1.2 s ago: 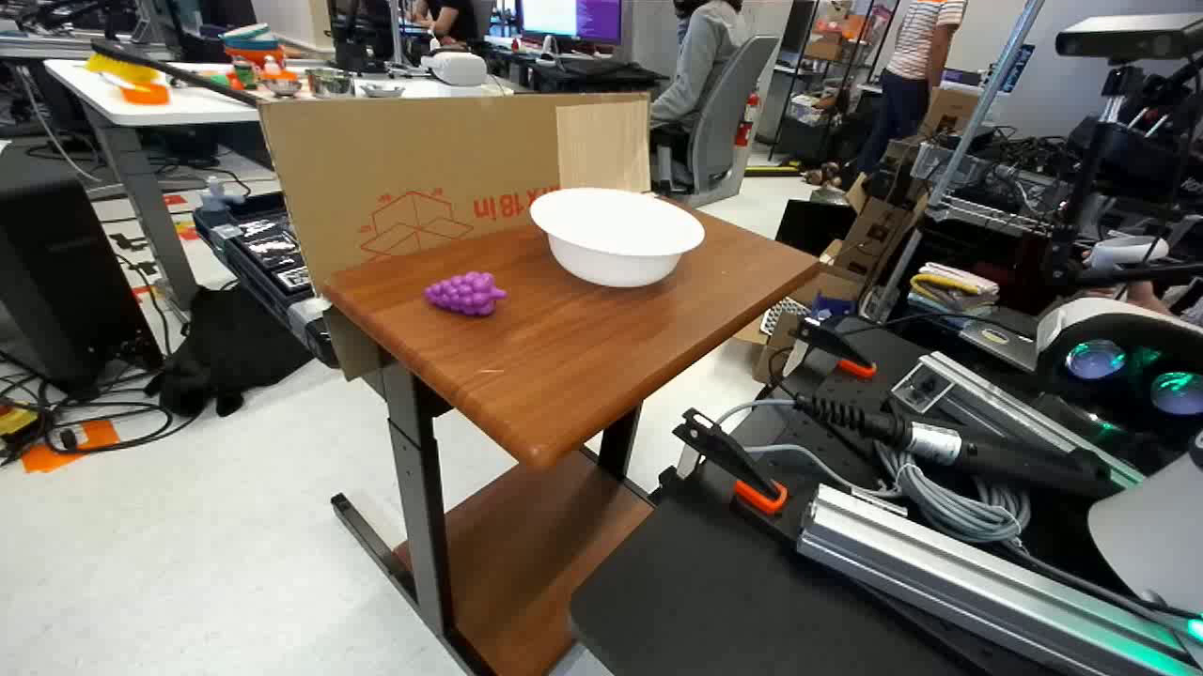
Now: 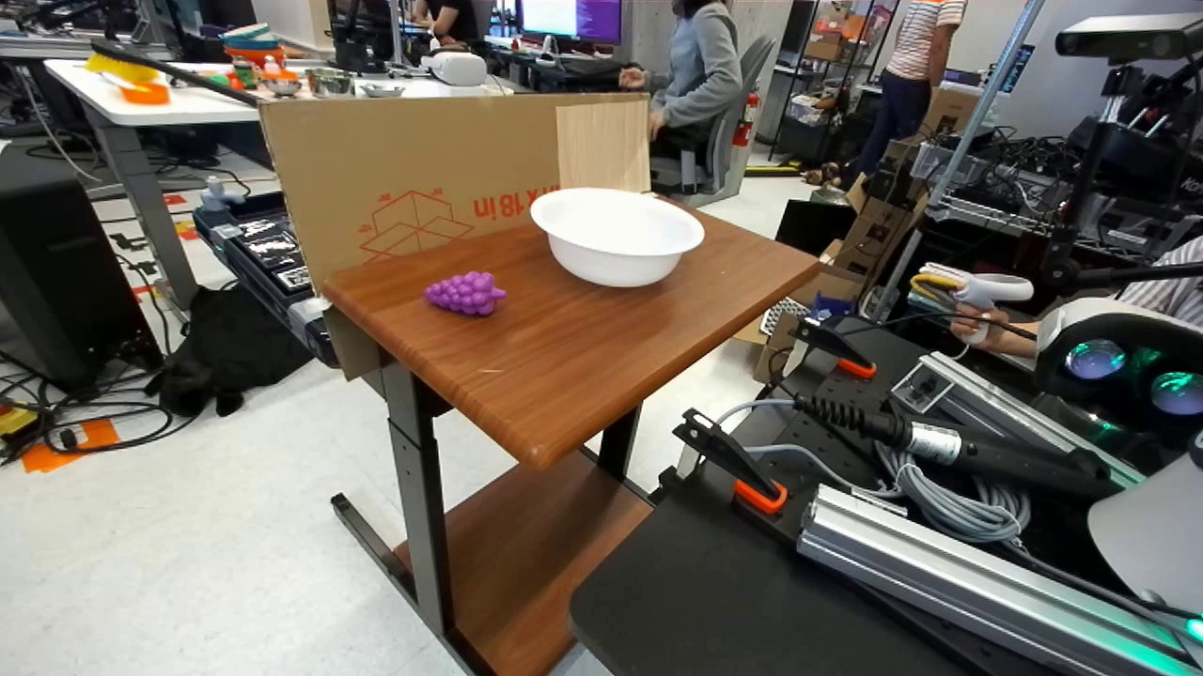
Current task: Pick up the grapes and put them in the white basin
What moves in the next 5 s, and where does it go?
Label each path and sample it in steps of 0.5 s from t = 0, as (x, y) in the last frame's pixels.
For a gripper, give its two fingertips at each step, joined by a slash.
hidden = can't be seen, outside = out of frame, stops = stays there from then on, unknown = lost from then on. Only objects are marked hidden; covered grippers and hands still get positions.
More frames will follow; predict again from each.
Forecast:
purple toy grapes: (464, 293) (464, 293) (464, 293) (464, 293) (464, 293) (464, 293) (464, 293) (464, 293) (464, 293) (459, 280) (447, 248)
black two-finger gripper: outside outside outside outside (521, 88)/(547, 60) (479, 171)/(513, 133) (459, 217)/(500, 176) (445, 251)/(494, 209) (448, 293)/(502, 248) (453, 296)/(495, 258) (451, 275)/(482, 245)

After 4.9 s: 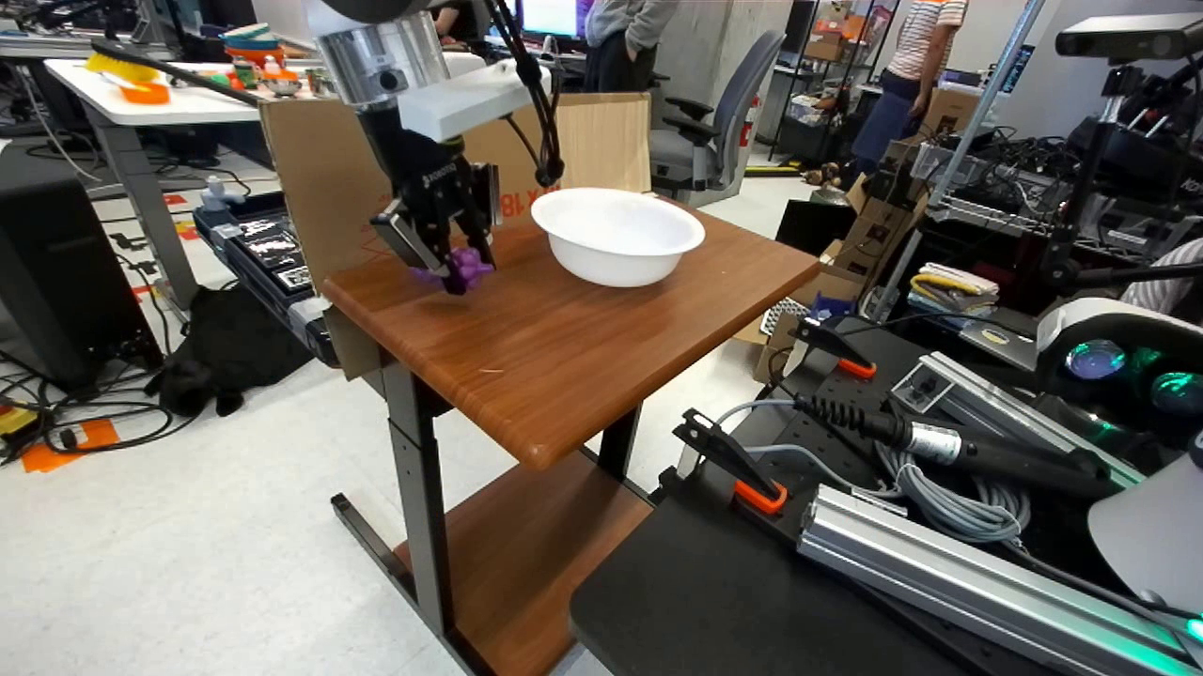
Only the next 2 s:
purple toy grapes: (453, 267) (419, 134) (564, 86) hidden hidden
black two-finger gripper: (457, 293)/(487, 263) (423, 162)/(462, 134) (566, 109)/(600, 86) (590, 173)/(626, 154) (615, 237)/(652, 222)

